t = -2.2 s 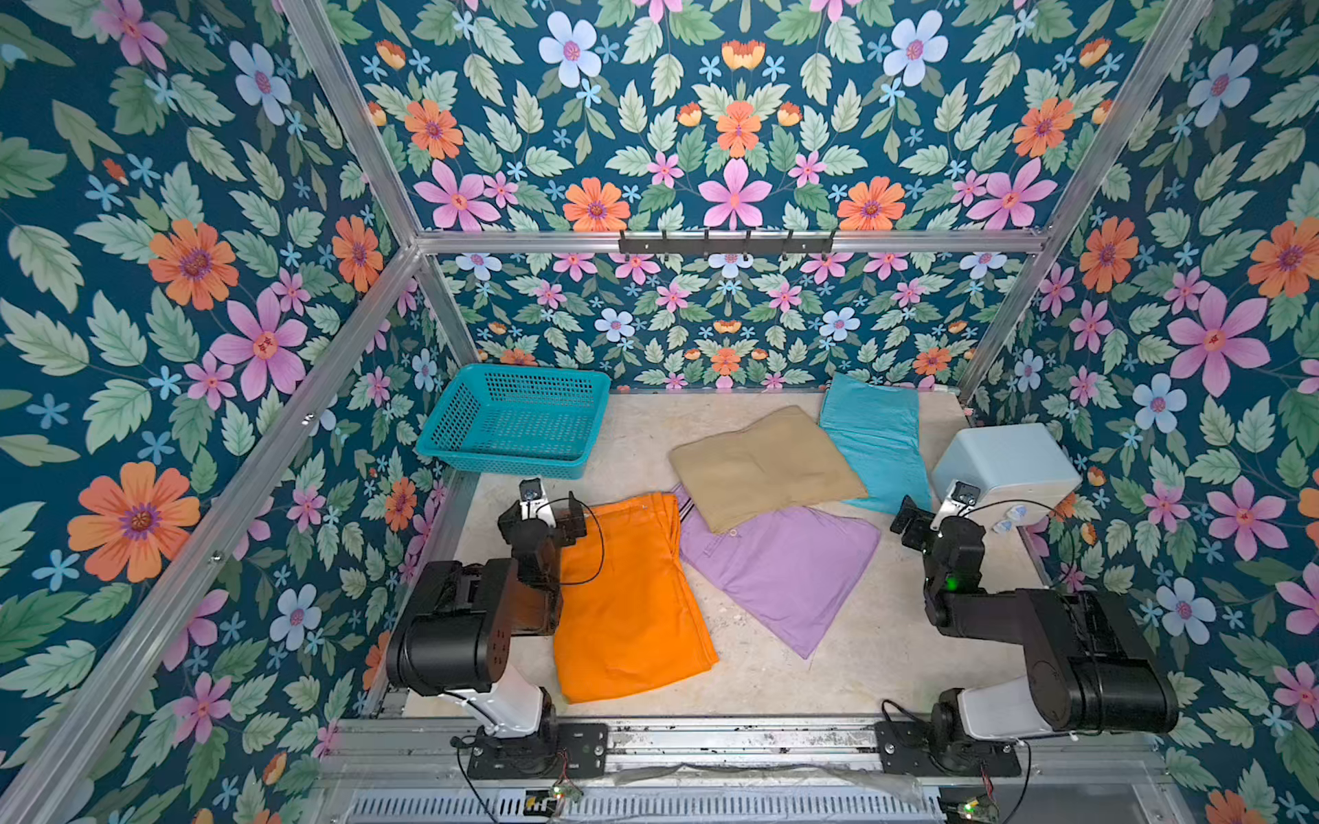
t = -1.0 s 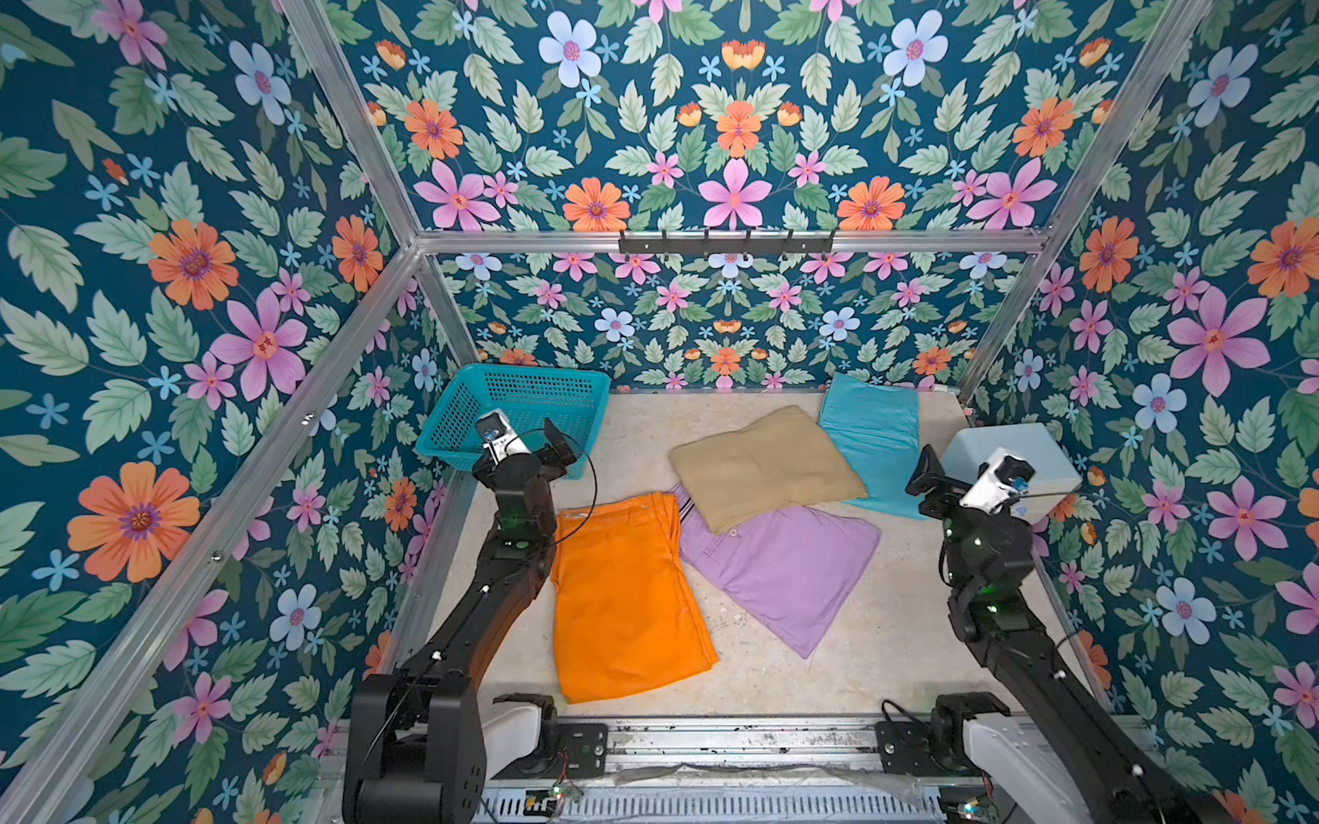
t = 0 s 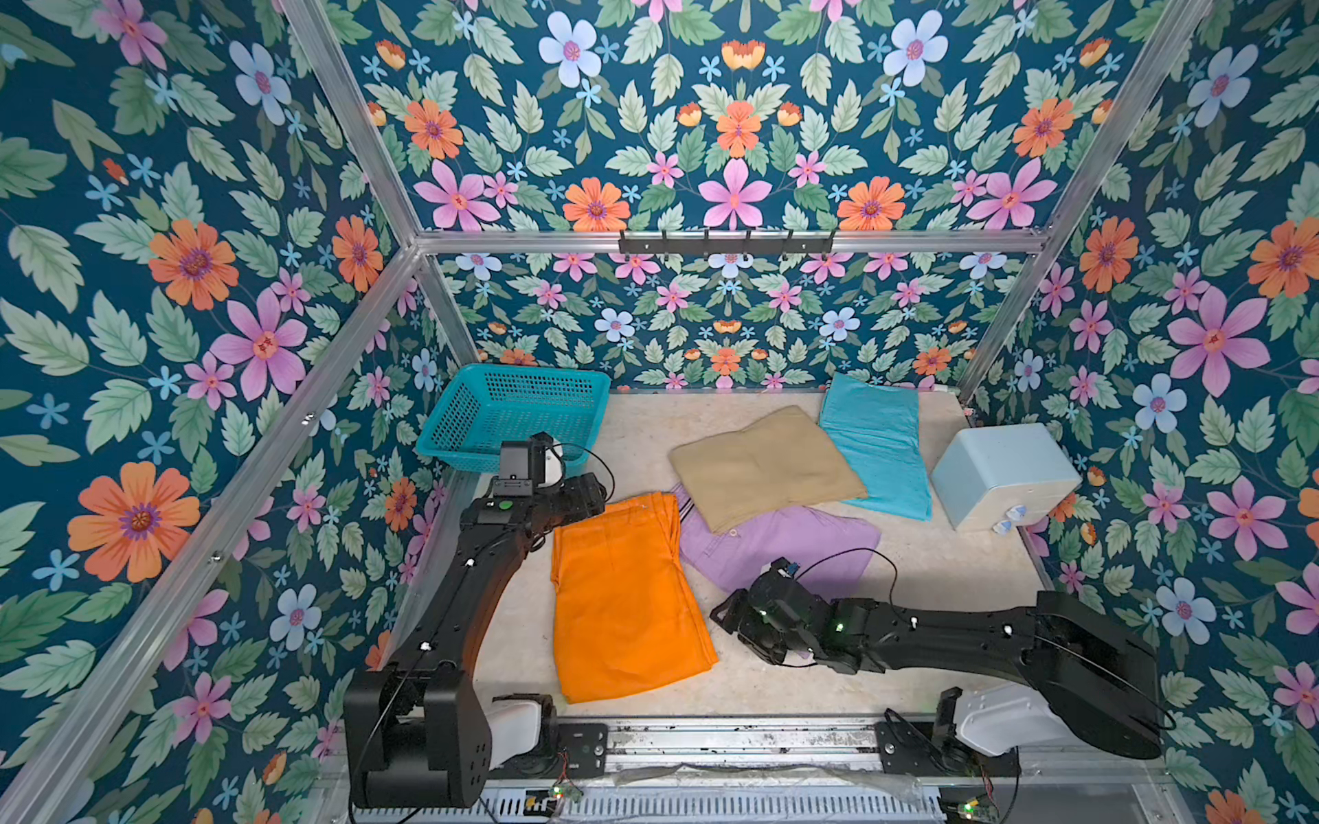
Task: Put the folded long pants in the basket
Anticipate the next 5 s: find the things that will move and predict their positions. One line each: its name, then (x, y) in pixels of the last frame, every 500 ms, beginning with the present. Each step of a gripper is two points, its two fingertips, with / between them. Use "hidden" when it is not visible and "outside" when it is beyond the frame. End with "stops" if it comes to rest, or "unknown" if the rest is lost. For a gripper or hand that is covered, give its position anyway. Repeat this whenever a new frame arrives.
orange folded pants: (627, 597) (627, 598) (628, 599) (672, 601) (726, 603) (758, 604) (752, 605) (746, 608) (746, 608) (743, 606) (728, 574)
left gripper: (575, 501)/(602, 505) (577, 507)/(601, 508) (579, 514)/(600, 510) (614, 531)/(629, 530) (656, 551)/(665, 554) (678, 564)/(682, 570) (668, 568)/(672, 574) (662, 571)/(666, 577) (662, 571)/(666, 577) (658, 571)/(662, 577) (644, 540)/(648, 546)
right gripper: (711, 614)/(736, 637) (708, 629)/(727, 645) (705, 644)/(719, 653) (750, 617)/(760, 626) (807, 580)/(813, 589) (839, 558)/(843, 566) (838, 572)/(842, 580) (835, 602)/(840, 609) (829, 617)/(835, 623) (830, 612)/(834, 618) (819, 577)/(824, 582)

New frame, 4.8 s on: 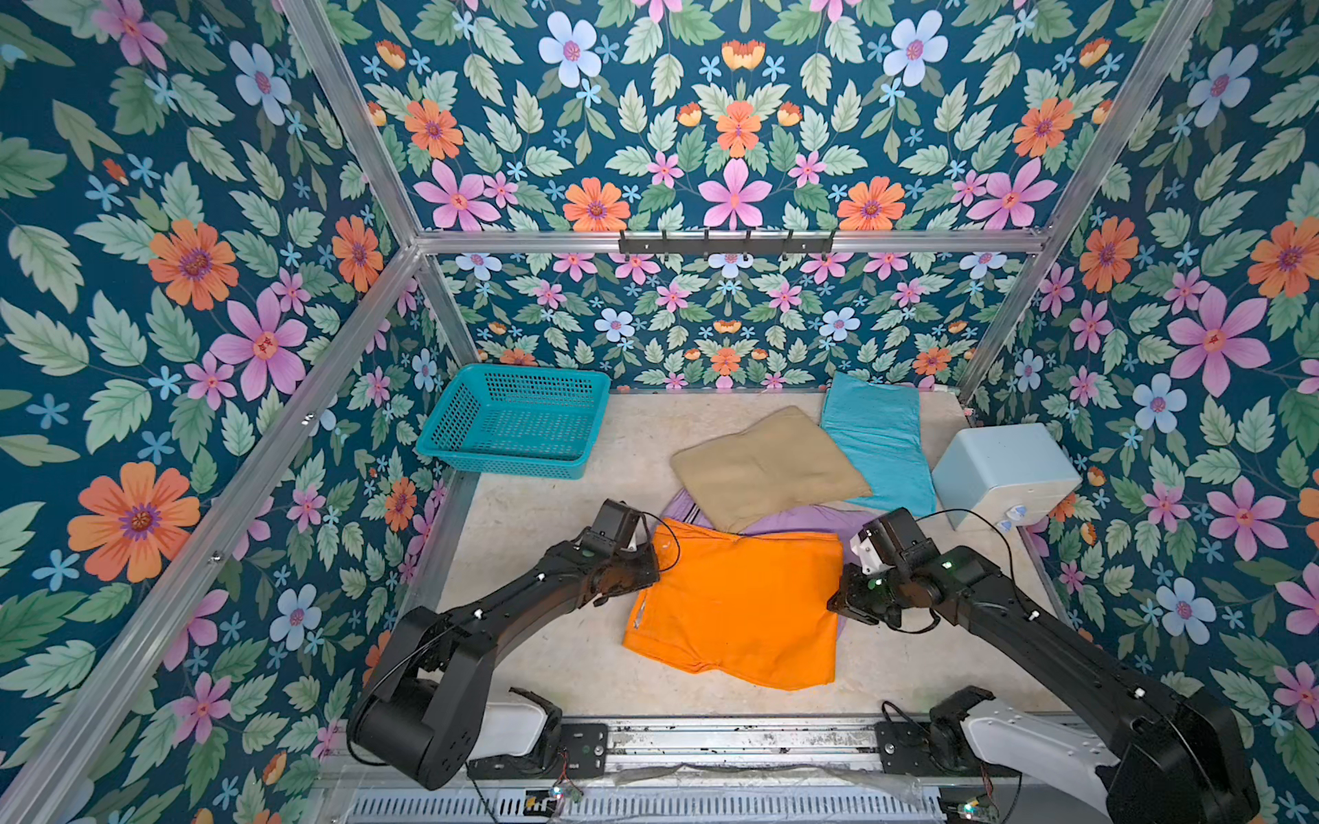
orange folded pants: (738, 604) (713, 529) (643, 449) (647, 463) (674, 494) (632, 487) (593, 488) (621, 506) (641, 514) (594, 515) (580, 519)
teal plastic basket: (517, 418) (517, 418) (517, 418) (537, 425) (553, 447) (517, 479) (501, 496) (527, 509) (569, 528) stops
left gripper: (653, 571)/(657, 577) (631, 494)/(635, 501) (577, 417)/(582, 423) (584, 439)/(588, 445) (599, 474)/(604, 480) (558, 458)/(562, 465) (527, 449)/(531, 455) (553, 476)/(558, 483) (566, 483)/(570, 489) (527, 480)/(531, 487) (516, 483)/(520, 489)
right gripper: (828, 604)/(833, 608) (806, 538)/(810, 544) (723, 458)/(728, 462) (720, 453)/(724, 457) (746, 473)/(750, 477) (711, 475)/(715, 479) (675, 484)/(679, 488) (700, 496)/(704, 501) (726, 502)/(730, 506) (675, 496)/(679, 500) (660, 503)/(664, 507)

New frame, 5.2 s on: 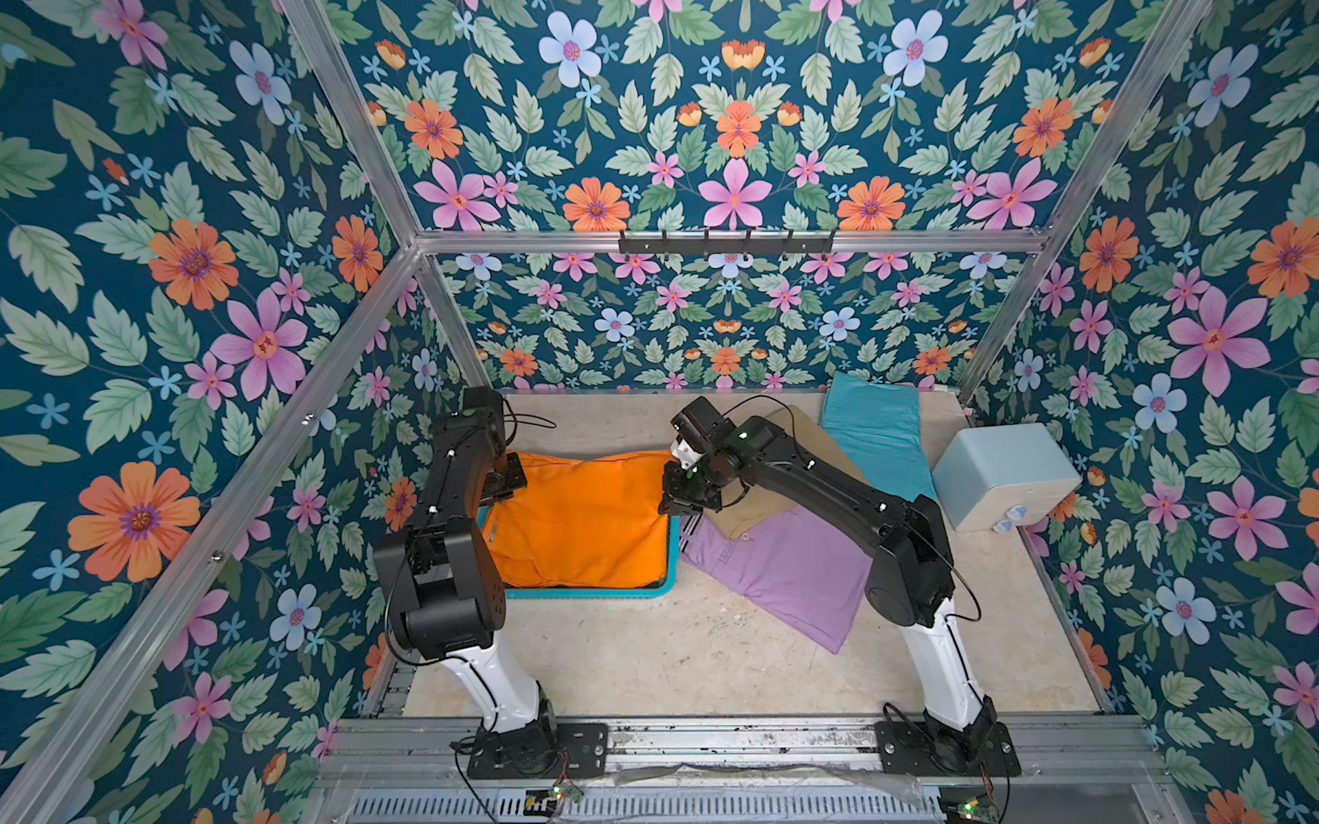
left gripper: (515, 484)/(519, 490) (511, 484)/(515, 490) (512, 494)/(516, 501) (517, 502)/(521, 508) (517, 498)/(521, 504) (519, 495)/(524, 502) (520, 491)/(524, 497) (524, 497)/(528, 503) (539, 475)/(548, 480) (626, 467)/(643, 467) (737, 503)/(755, 499)
right gripper: (659, 507)/(664, 511) (661, 508)/(665, 512) (662, 517)/(667, 521) (660, 521)/(666, 525) (660, 519)/(666, 523) (654, 518)/(660, 522) (651, 515)/(657, 519) (650, 522)/(657, 528) (704, 521)/(718, 529) (786, 523)/(807, 532) (825, 524)/(846, 536)

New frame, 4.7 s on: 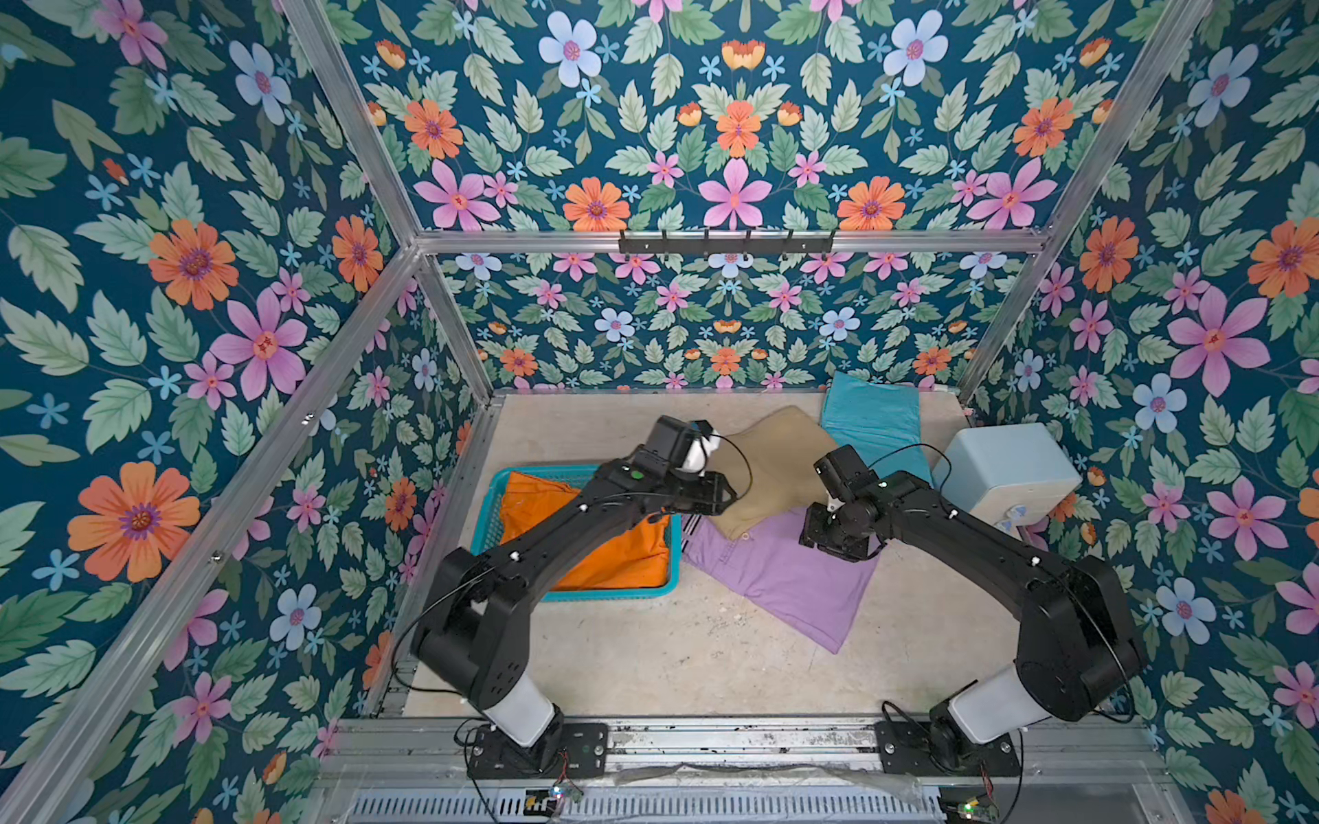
orange folded pants: (581, 534) (581, 534) (570, 536) (558, 538) stops
teal plastic basket: (579, 531) (577, 531) (565, 533) (552, 535) stops
left gripper: (715, 501)/(734, 499) (752, 505)/(769, 499) (730, 505)/(746, 498) (707, 505)/(722, 497) (695, 505)/(710, 497) (700, 506)/(714, 498) (704, 508)/(718, 499) (705, 509)/(719, 501) (706, 509)/(720, 500) stops
right gripper: (802, 540)/(822, 550) (841, 513)/(861, 527) (835, 492)/(861, 508) (828, 471)/(860, 489) (825, 458)/(861, 477) (831, 461)/(867, 484) (832, 461)/(866, 484) (828, 454)/(854, 470) (826, 439)/(847, 452) (825, 433)/(844, 447) (823, 426)/(841, 441)

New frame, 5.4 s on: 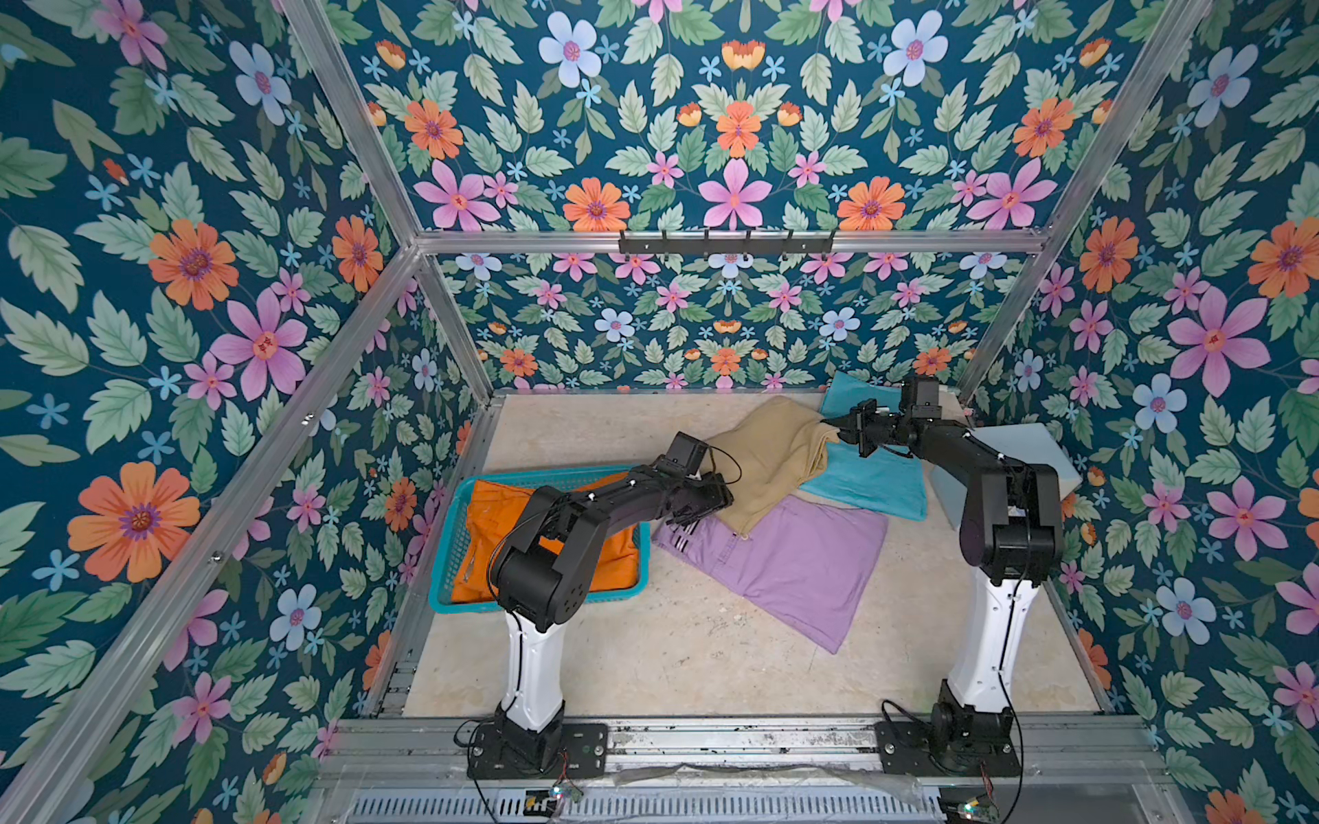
khaki folded pants: (765, 461) (769, 461) (771, 460) (772, 458) (773, 459) (776, 457) (778, 452) (720, 434) (632, 459) (566, 508) (571, 519)
left gripper: (719, 507)/(732, 499) (725, 499)/(737, 491) (726, 496)/(736, 491) (730, 485)/(737, 481) (735, 488)/(742, 482) (736, 482)/(743, 476) (736, 464)/(742, 458) (664, 435)/(669, 429) (575, 455)/(580, 450) (518, 500)/(524, 496) (524, 513)/(531, 509)
right gripper: (822, 420)/(839, 437) (827, 429)/(843, 444) (828, 435)/(845, 448) (828, 438)/(845, 451) (828, 440)/(845, 453) (830, 441)/(846, 453) (833, 436)/(850, 449) (786, 435)/(804, 448) (700, 484)/(717, 496) (625, 550)/(639, 562) (635, 558)/(649, 569)

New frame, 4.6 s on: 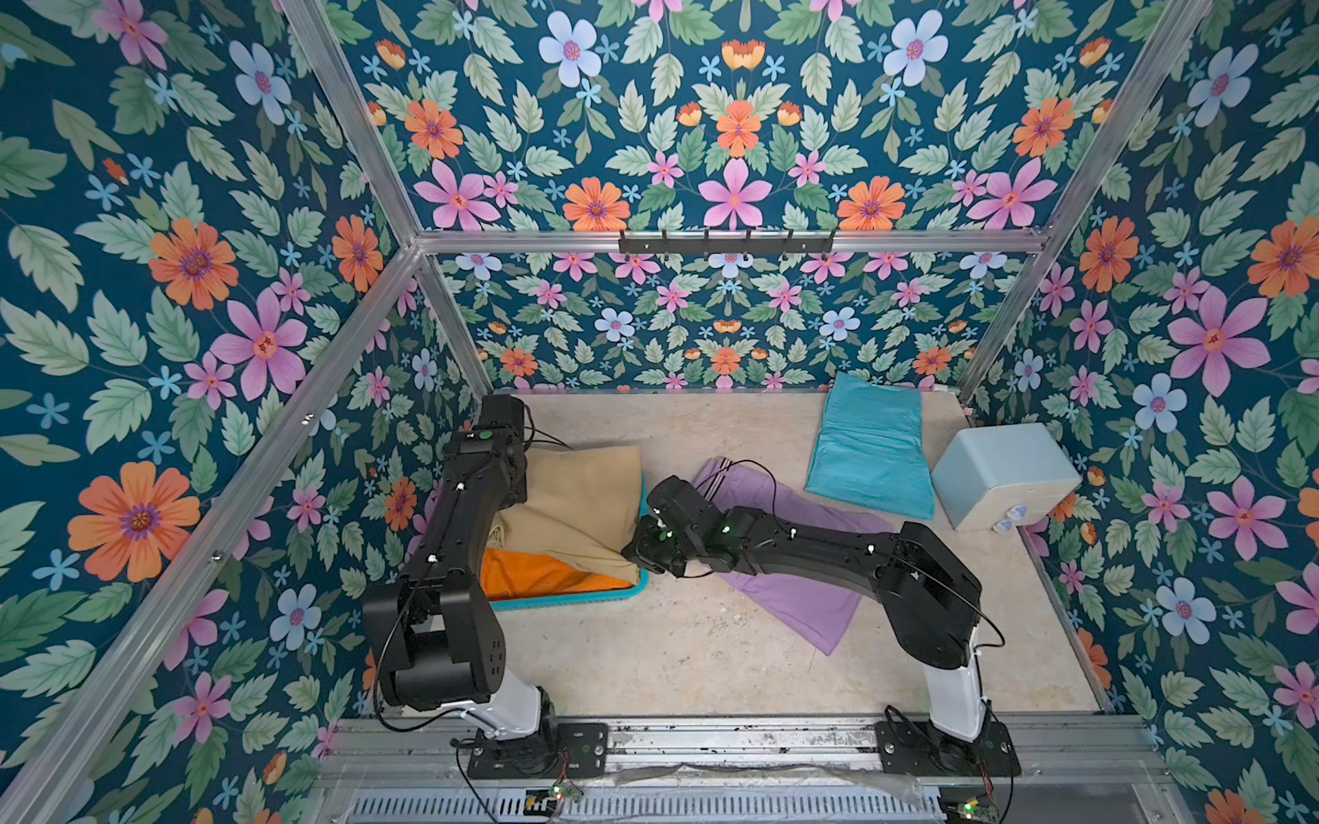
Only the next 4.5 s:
orange folded pants: (548, 540) (558, 542) (576, 546) (580, 548) hidden hidden hidden hidden hidden hidden
khaki folded pants: (565, 511) (572, 520) (588, 529) (589, 538) stops
teal plastic basket: (544, 536) (557, 538) (578, 544) stops
left gripper: (517, 501)/(524, 496) (525, 515)/(532, 511) (535, 531)/(544, 525) (532, 545)/(548, 537) (518, 537)/(536, 529) (511, 525)/(534, 515) (548, 556)/(569, 546) (542, 562)/(563, 552) stops
right gripper: (622, 552)/(637, 564) (637, 559)/(651, 570) (660, 564)/(674, 576) (665, 575)/(679, 587) (667, 572)/(683, 582) (680, 556)/(696, 565) (655, 480)/(668, 488) (653, 474)/(666, 480) stops

